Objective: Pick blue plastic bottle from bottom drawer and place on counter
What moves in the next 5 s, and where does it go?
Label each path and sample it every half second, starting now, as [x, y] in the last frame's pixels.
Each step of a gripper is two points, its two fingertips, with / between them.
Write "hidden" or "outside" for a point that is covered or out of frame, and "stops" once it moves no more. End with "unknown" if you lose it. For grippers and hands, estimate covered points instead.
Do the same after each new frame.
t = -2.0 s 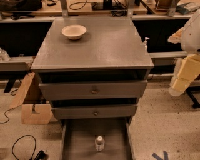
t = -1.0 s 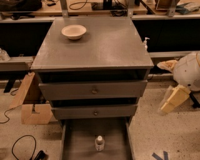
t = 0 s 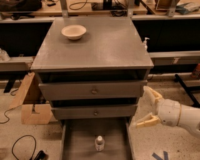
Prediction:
robot gripper: [144, 87]/[133, 125] [141, 86]/[129, 126] [131, 97]/[121, 134] [119, 112]/[110, 147] [106, 128]/[100, 159] [105, 129]/[98, 159] [104, 128]/[97, 159] [102, 128]/[96, 158] [101, 128]/[95, 156] [99, 129]/[94, 155] [97, 132]/[94, 151]

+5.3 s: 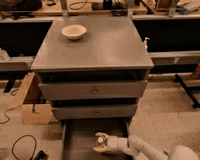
clear plastic bottle with blue and white label: [100, 144] [109, 145] [119, 142] [131, 127] [136, 118] [137, 107] [134, 81] [125, 55] [107, 36] [91, 26] [77, 30]
robot gripper: [96, 134]/[93, 148] [104, 134]/[103, 149] [114, 131]/[113, 146] [125, 115]/[124, 130] [129, 105]/[128, 121] [130, 94]/[129, 110] [126, 67]/[125, 81] [116, 40]/[113, 53] [99, 21]/[95, 31] [83, 10]/[78, 19] [69, 16]/[65, 24]

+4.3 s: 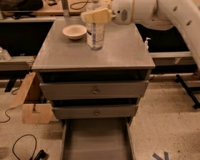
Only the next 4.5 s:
clear plastic bottle with blue and white label: [95, 24] [82, 29] [75, 34] [74, 39] [74, 39] [74, 37] stops
robot gripper: [87, 8]/[82, 17] [74, 14]/[69, 23] [68, 21]/[63, 29] [66, 27]/[62, 34] [66, 27]/[62, 34] [67, 24]/[62, 36] [71, 20]/[63, 37] [81, 14]/[71, 32] [99, 6]/[90, 16] [111, 0]/[103, 5]

